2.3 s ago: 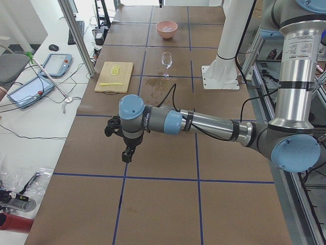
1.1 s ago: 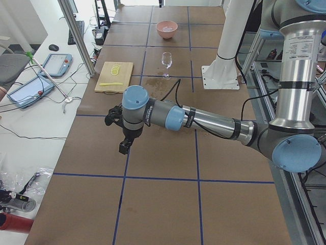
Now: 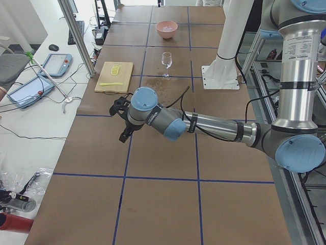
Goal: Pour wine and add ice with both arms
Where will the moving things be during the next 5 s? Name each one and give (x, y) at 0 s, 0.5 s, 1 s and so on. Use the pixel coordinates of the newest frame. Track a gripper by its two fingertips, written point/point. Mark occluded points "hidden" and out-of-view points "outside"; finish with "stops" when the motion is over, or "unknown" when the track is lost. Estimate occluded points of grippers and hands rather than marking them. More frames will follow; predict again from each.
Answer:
robot's left gripper: (125, 139)/(135, 125) (132, 127)/(139, 114) (145, 118)/(151, 106) (161, 116)/(164, 103) (167, 115)/(169, 103) (169, 119)/(171, 107) (169, 122)/(171, 110) (168, 122)/(170, 111) (168, 124)/(170, 114) (167, 125)/(169, 115) (164, 126)/(165, 115)

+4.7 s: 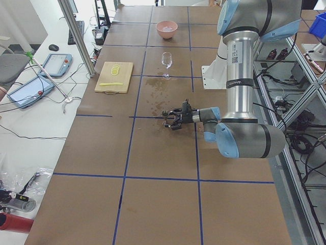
steel jigger: (165, 118) (165, 118) (165, 118) (165, 118) (165, 118) (164, 114) (163, 103) (161, 88) (159, 71) (159, 60) (159, 59)
robot's left gripper: (165, 126)/(167, 115) (164, 127)/(165, 116) (163, 126)/(165, 117) (163, 124)/(164, 117) (163, 122)/(163, 119) (162, 116)/(162, 114) (160, 107)/(161, 104) (157, 88)/(158, 86) (156, 69)/(157, 67) (156, 62)/(157, 60) (156, 61)/(157, 60)

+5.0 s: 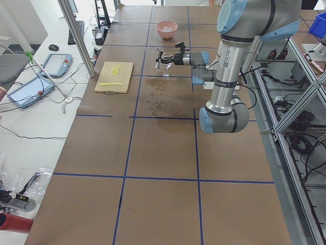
steel jigger: (159, 59) (161, 57) (162, 56) (163, 55) (163, 55) (163, 55) (162, 53) (162, 50) (159, 60) (158, 76) (159, 98)
robot's left gripper: (156, 61)/(157, 60) (159, 60)/(160, 60) (160, 56)/(161, 57) (160, 57)/(162, 58) (160, 56)/(161, 58) (159, 56)/(160, 58) (160, 55)/(160, 57) (159, 50)/(160, 52) (155, 53)/(155, 55) (155, 80)/(156, 80) (157, 108)/(159, 106)

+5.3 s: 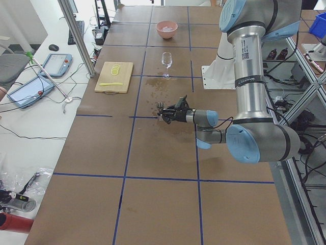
steel jigger: (160, 111) (160, 115) (160, 118) (161, 119) (163, 120) (164, 121) (164, 121) (165, 121) stops
robot's left gripper: (158, 114)/(159, 111) (157, 119)/(158, 116) (158, 121)/(159, 118) (161, 122)/(162, 119) (163, 122)/(164, 120) (163, 123)/(164, 120) (163, 124)/(164, 121) (163, 125)/(165, 121) (163, 128)/(168, 117) (169, 128)/(174, 117) (178, 136)/(185, 126)

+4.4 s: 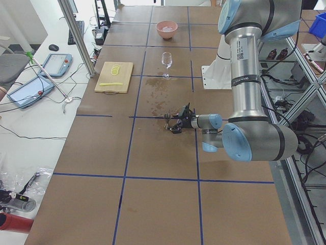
clear ice cube: (166, 29) (166, 29) (166, 29) (166, 29) (166, 29) (166, 29) (165, 29) (165, 26) (164, 24) (161, 24) (160, 33)
robot's left gripper: (168, 128)/(173, 117) (177, 135)/(183, 125) (183, 145)/(189, 135) (172, 151)/(180, 139) (161, 151)/(166, 137) (158, 146)/(163, 132) (158, 144)/(163, 130) (158, 144)/(163, 129) (158, 143)/(163, 129) (157, 140)/(162, 126) (154, 143)/(160, 129)
robot's right gripper: (156, 5)/(154, 2) (156, 5)/(154, 2) (157, 8)/(156, 6) (162, 15)/(161, 12) (167, 23)/(166, 20) (167, 28)/(167, 24) (167, 30)/(167, 26) (167, 31)/(167, 28) (167, 29)/(167, 28) (162, 24)/(162, 23) (161, 35)/(161, 34)

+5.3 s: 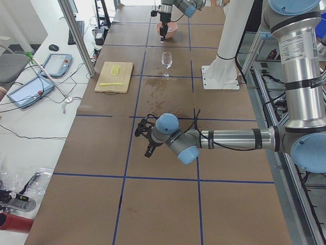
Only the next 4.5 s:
clear ice cube: (162, 42) (164, 46) (167, 50) (168, 54) (167, 57) (167, 61) stops
robot's left gripper: (147, 153)/(155, 139) (134, 160)/(143, 147) (132, 160)/(141, 146) (131, 159)/(140, 145) (131, 159)/(141, 145) (131, 156)/(139, 142) (121, 150)/(130, 136) (127, 159)/(135, 141) (138, 172)/(145, 155) (138, 169)/(144, 151)
robot's right gripper: (163, 43)/(164, 42) (169, 51)/(170, 50) (169, 52)/(170, 52) (168, 54)/(169, 53) (167, 54)/(170, 52) (164, 45)/(168, 43) (160, 30)/(162, 27) (158, 15)/(158, 10) (158, 7)/(157, 2) (158, 8)/(157, 3)

